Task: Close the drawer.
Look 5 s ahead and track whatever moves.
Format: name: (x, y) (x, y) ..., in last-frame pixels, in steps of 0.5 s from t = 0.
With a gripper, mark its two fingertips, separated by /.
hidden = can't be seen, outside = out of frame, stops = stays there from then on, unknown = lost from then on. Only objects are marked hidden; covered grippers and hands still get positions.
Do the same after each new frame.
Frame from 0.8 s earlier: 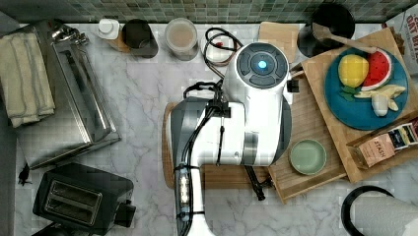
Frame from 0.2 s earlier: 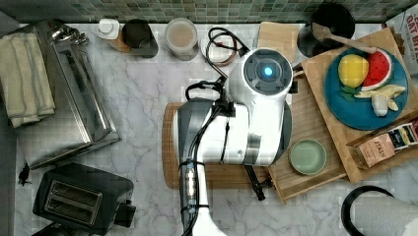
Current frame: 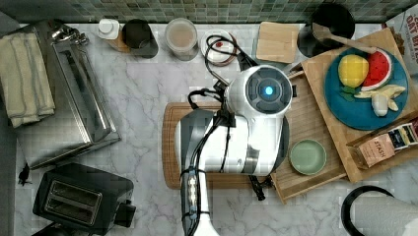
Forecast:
wooden drawer with black handle: (297, 134) (297, 134) (297, 134) (297, 134) (297, 134) (297, 134) (297, 134) (297, 134) (298, 134) (305, 130) (310, 128)
small green bowl: (308, 157) (308, 157) (308, 157) (308, 157) (308, 157) (308, 157) (308, 157) (308, 157) (309, 156) (316, 153) (321, 151)
robot gripper: (245, 106)/(250, 106) (235, 127)/(239, 129) (222, 145)/(225, 148) (213, 156)/(216, 160) (211, 165)/(214, 169) (211, 170)/(214, 174) (218, 170)/(221, 174) (233, 167)/(235, 171) (248, 164)/(250, 168) (257, 158)/(259, 162) (266, 153)/(268, 156)

